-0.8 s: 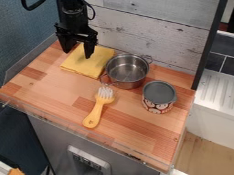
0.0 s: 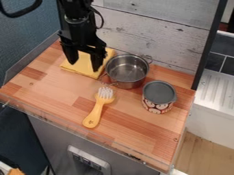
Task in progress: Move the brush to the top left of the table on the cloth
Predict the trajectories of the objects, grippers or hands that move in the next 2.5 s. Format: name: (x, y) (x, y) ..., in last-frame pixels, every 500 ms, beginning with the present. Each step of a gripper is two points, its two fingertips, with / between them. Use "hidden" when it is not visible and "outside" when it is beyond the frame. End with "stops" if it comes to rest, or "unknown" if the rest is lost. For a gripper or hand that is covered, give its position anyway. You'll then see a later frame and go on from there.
yellow brush with white bristles: (99, 106) (101, 107) (103, 108) (100, 109) (83, 79) (76, 57)
black robot gripper: (72, 64)/(95, 72) (84, 84)/(106, 92) (95, 104)/(117, 111) (93, 105)/(114, 113) (76, 76)/(97, 82) (69, 55)/(89, 60)

